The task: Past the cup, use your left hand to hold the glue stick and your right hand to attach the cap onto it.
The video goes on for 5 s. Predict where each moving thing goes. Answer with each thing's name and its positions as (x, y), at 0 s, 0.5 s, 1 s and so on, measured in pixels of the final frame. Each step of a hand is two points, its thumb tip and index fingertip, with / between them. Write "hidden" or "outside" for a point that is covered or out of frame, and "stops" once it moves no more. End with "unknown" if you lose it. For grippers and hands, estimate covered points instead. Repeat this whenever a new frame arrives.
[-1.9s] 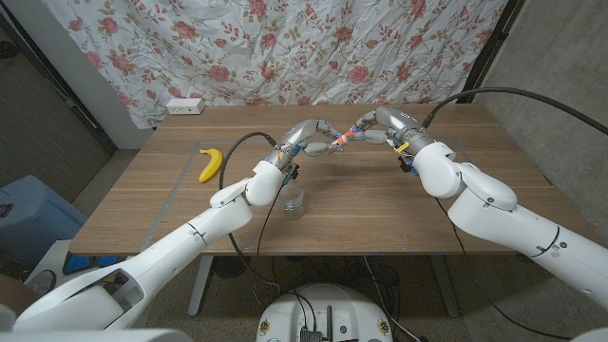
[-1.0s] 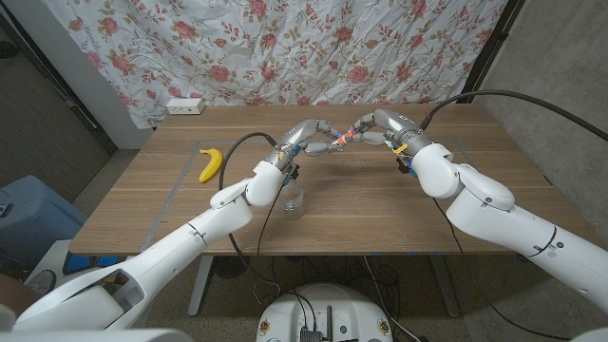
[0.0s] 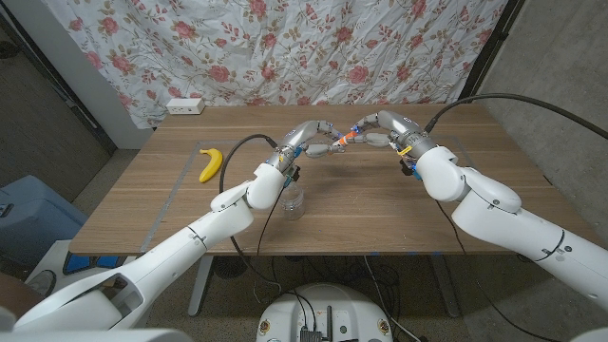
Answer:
left robot hand: (344, 148)/(343, 138) (343, 148)/(342, 137) (342, 148)/(341, 137) (340, 147)/(337, 136) (337, 145)/(334, 133) stops
right robot hand: (350, 140)/(352, 128) (349, 139)/(352, 125) (347, 138)/(352, 121) (344, 135)/(352, 116) (345, 129)/(353, 111) (346, 124)/(355, 107) (349, 120)/(358, 105) (349, 123)/(359, 107) (348, 127)/(359, 112) (347, 133)/(358, 117) (345, 137)/(356, 121)

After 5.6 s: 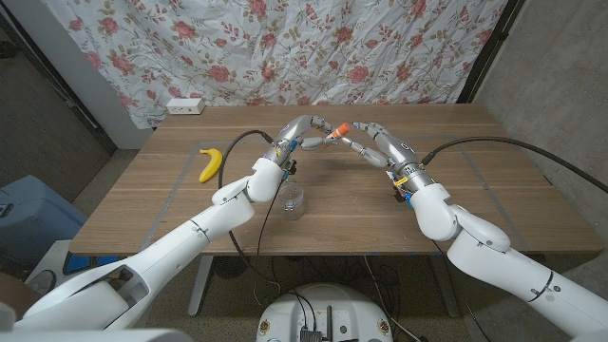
right robot hand: (341, 139)/(352, 124) (339, 140)/(351, 125) (337, 141)/(349, 126) (336, 141)/(348, 126) (334, 142)/(347, 125) (333, 143)/(346, 126) stops

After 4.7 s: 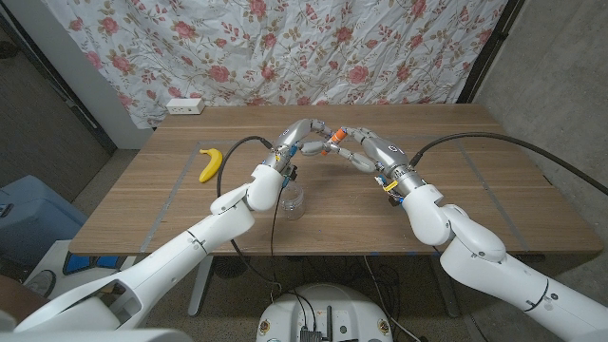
glue stick: (333, 143) (333, 143) (331, 144) (328, 144) (325, 144) (322, 144) (317, 144) (312, 145) (308, 146) (304, 147) (298, 147)
orange glue cap: (340, 134) (341, 135) (340, 136) (337, 136) (334, 136) (330, 136) (326, 136) (321, 138) (317, 140) (313, 142) (308, 145)
left robot hand: (332, 147)/(331, 136) (332, 148)/(331, 137) (331, 148)/(329, 137) (328, 148)/(326, 137) (326, 148)/(323, 137) (323, 148)/(320, 137) (318, 148)/(315, 137) (314, 148)/(311, 137) (309, 149)/(307, 138) (305, 149)/(302, 139) (299, 148)/(297, 141)
right robot hand: (330, 145)/(342, 128) (332, 145)/(343, 130) (336, 143)/(346, 129) (343, 136)/(351, 125) (350, 129)/(356, 121) (359, 124)/(362, 119) (367, 121)/(370, 118) (373, 117)/(377, 118) (380, 116)/(379, 119) (386, 117)/(381, 121) (390, 119)/(384, 125)

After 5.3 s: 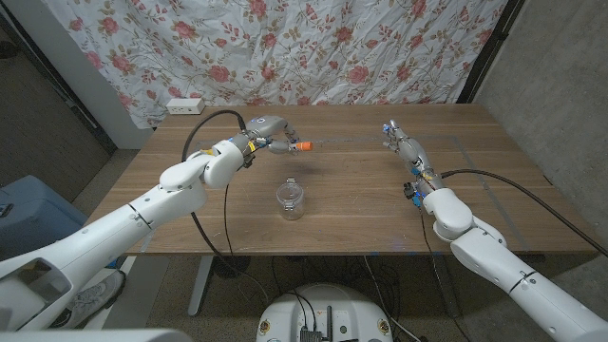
glue stick: (295, 147) (288, 150) (282, 155) (280, 160) (277, 165) (276, 169) stops
orange glue cap: (305, 146) (298, 150) (293, 156) (290, 162) (287, 169) stops
left robot hand: (295, 148)/(295, 141) (290, 152)/(290, 144) (284, 157)/(286, 149) (282, 163)/(284, 155) (280, 169)/(282, 161) (278, 173)/(280, 165) (278, 175)/(280, 166) (277, 178)/(282, 165) (279, 175)/(284, 159) (283, 166)/(285, 151) (286, 157)/(285, 143)
right robot hand: (391, 121)/(385, 127) (395, 122)/(387, 129) (399, 123)/(389, 132) (400, 127)/(389, 135) (401, 130)/(389, 138) (401, 131)/(389, 140) (400, 132)/(389, 141) (399, 133)/(389, 142) (401, 132)/(390, 140) (403, 131)/(392, 139) (406, 130)/(393, 138)

